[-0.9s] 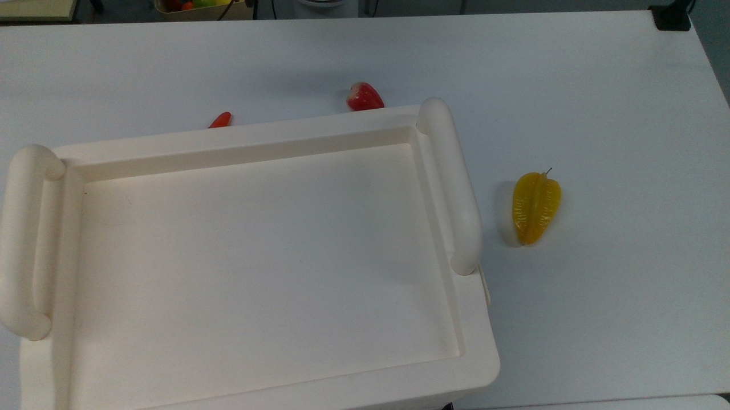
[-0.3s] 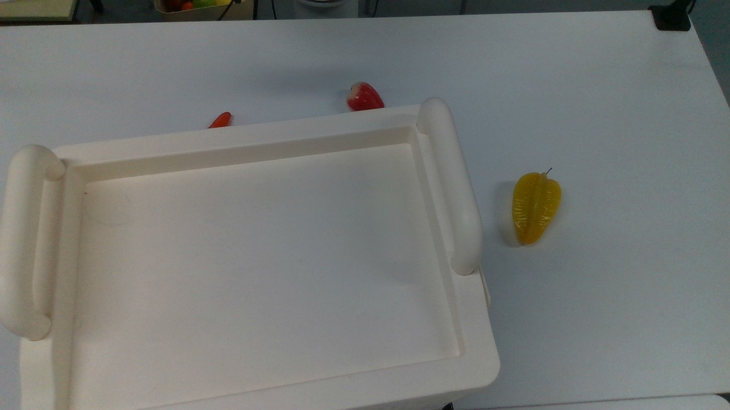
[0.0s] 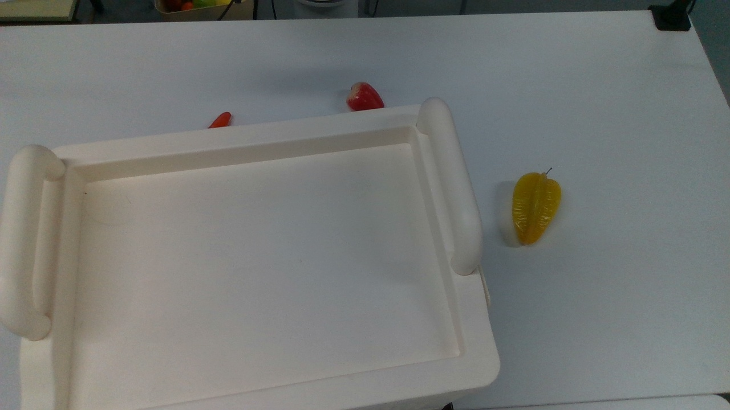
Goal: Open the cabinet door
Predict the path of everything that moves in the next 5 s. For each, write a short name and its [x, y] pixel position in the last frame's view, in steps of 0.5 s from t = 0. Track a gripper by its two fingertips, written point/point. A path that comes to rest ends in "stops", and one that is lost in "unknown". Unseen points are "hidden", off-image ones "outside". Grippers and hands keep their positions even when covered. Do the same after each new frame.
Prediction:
cream cabinet door: hidden hidden hidden hidden hidden hidden hidden hidden hidden [241, 144] [212, 116]
white cabinet with handles: [253, 269] [253, 269] [253, 269] [253, 269] [253, 269] [253, 269] [254, 270] [254, 271] [251, 270] [239, 271] [230, 272]
gripper: outside/[238, 0] outside/[238, 1] [190, 21]/[254, 21] [232, 81]/[303, 74] [280, 137]/[350, 128] [325, 156]/[382, 148] [351, 176]/[387, 172] [365, 180]/[376, 179] [360, 165]/[370, 164] [306, 112]/[318, 111] [220, 71]/[269, 72]

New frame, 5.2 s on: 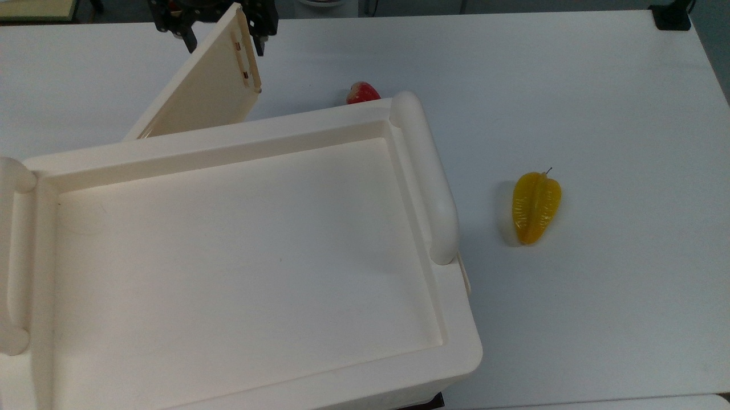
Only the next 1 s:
cream cabinet door: [200, 109] [190, 104] [182, 101]
gripper: [197, 49]/[259, 53] outside outside

